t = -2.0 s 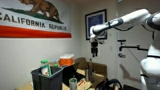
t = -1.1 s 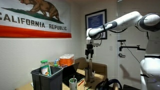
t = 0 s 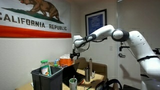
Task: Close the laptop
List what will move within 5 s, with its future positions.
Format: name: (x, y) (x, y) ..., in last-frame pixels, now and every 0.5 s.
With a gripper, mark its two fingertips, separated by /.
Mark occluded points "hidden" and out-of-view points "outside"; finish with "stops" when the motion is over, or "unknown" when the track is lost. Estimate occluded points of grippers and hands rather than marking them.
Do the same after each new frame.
gray laptop: (71, 75) (71, 75) (71, 75) (71, 75) (71, 75) (71, 75) (71, 75) (72, 76) (73, 77) stops
gripper: (77, 59)/(72, 60) (72, 60)/(67, 62) (69, 62)/(64, 64) (69, 64)/(63, 66) (69, 65)/(63, 67) (68, 66)/(63, 68) (69, 67)/(64, 69) (72, 70)/(66, 72) (74, 74)/(69, 77) (77, 78)/(71, 80) (79, 78)/(73, 81)

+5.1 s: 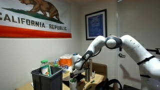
gripper: (79, 77)/(73, 79) (77, 68)/(71, 70) (76, 72)/(70, 73) (76, 76)/(70, 78) (75, 78)/(69, 80) (77, 80)/(71, 82) (80, 81)/(74, 84) (79, 80)/(73, 82) (79, 80)/(73, 82) (78, 78)/(72, 81) (78, 77)/(72, 80)

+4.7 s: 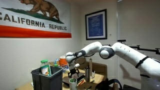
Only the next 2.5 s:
gripper: (78, 77)/(72, 80) (77, 80)/(71, 82) (76, 83)/(70, 85) (74, 81)/(68, 83) (74, 76)/(68, 79) (75, 69)/(69, 72)

